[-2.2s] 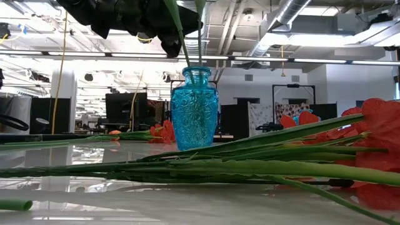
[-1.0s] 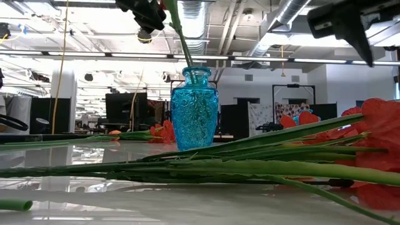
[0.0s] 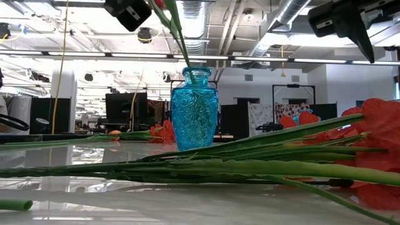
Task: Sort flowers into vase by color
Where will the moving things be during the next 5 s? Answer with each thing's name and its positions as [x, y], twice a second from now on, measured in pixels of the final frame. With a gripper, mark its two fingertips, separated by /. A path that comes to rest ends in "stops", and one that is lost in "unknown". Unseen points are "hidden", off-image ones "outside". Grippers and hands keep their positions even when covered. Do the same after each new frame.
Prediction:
robot's left gripper: [110, 1]/outside outside outside outside outside outside outside outside outside outside outside
robot's right gripper: outside/[377, 60] outside/[376, 60] outside/[379, 52] outside outside outside outside outside outside outside outside

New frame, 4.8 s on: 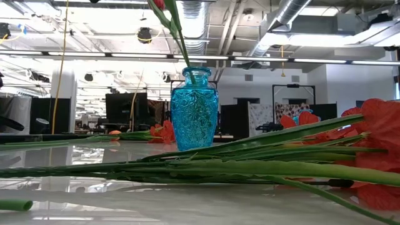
long-stemmed flower with green leaves: hidden [391, 34] hidden hidden [179, 9] [178, 14] [211, 11] [213, 15] [210, 20] [212, 22] [211, 31]

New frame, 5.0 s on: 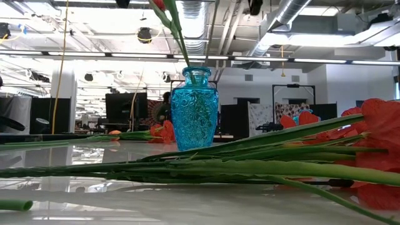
long-stemmed flower with green leaves: [211, 31] [211, 38] [212, 41] stops
red flower bunch: [269, 159] [269, 159] [269, 159] [269, 159] [269, 159] [269, 159] [269, 159] [273, 160] [281, 85] hidden hidden
robot's left gripper: outside outside outside [139, 2]/outside [102, 7]/outside [65, 47]/[39, 21] [84, 113]/[32, 81] [144, 192]/[109, 200] [131, 123]/[130, 123] outside outside
robot's right gripper: outside outside/[218, 1] outside/[221, 8] outside/[263, 27] [318, 1]/[303, 37] [337, 9]/[318, 43] [363, 21]/[335, 50] [374, 24]/[340, 52] [368, 23]/[335, 51] [347, 27]/[322, 53] [329, 35]/[315, 58]

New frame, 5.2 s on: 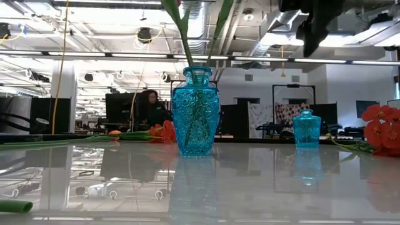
red flower bunch: hidden hidden [172, 9] [203, 9] [213, 12] [216, 14] [217, 15] [219, 18] [265, 22] [295, 32] [297, 40]
robot's left gripper: outside outside outside [206, 12]/[206, 12] [211, 22]/[211, 22] [216, 24]/[216, 24] [218, 25]/[218, 25] [217, 29]/[217, 22] [196, 42]/[196, 34] [193, 47]/[193, 38] [192, 49]/[193, 40]
robot's right gripper: [317, 34]/[308, 56] [264, 12]/[264, 31] [240, 11]/[239, 28] [219, 12]/[219, 29] [216, 8]/[215, 25] [214, 6]/[213, 23] [214, 8]/[213, 21] [215, 16]/[215, 18] [255, 36]/[256, 37] [285, 47]/[285, 48] [288, 55]/[288, 56]

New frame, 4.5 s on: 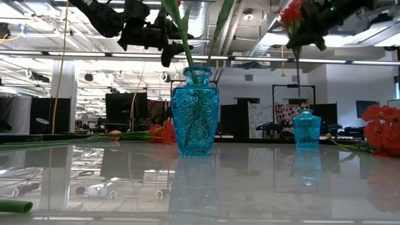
red flower bunch: [295, 32] [297, 40] [299, 47] [299, 59] [298, 70] [298, 77] stops
robot's left gripper: [193, 47]/[193, 38] [192, 49]/[193, 40] [193, 49]/[193, 41] [193, 49]/[194, 40] [194, 49]/[194, 40] [193, 50]/[194, 42] [191, 57]/[192, 50] [191, 57]/[192, 50] [190, 59]/[191, 52] stops
robot's right gripper: [285, 47]/[285, 48] [288, 55]/[288, 56] [289, 59]/[290, 60] [289, 77]/[290, 77] [288, 78]/[290, 81] [299, 76]/[306, 87] [340, 60]/[340, 76] [397, 58]/[356, 73] [393, 81]/[346, 92] outside/[363, 133] [393, 150]/[355, 153]

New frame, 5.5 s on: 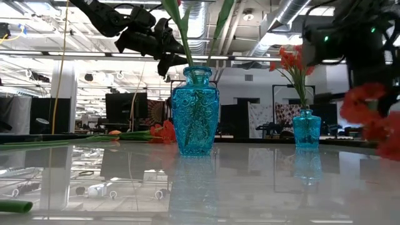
red flower bunch: [376, 122] [306, 45] [312, 18] [310, 28] [310, 36] [308, 40] [307, 45] [307, 51] [308, 57] [309, 61] [309, 65]
robot's right gripper: [380, 137]/[378, 137] [308, 61]/[306, 62] [304, 22]/[304, 23] [302, 35]/[302, 35] [303, 39]/[303, 40] [303, 40]/[303, 41] [300, 46]/[300, 47] [300, 60]/[301, 61] [301, 62]/[302, 62] [302, 65]/[304, 66] [303, 63]/[308, 67]

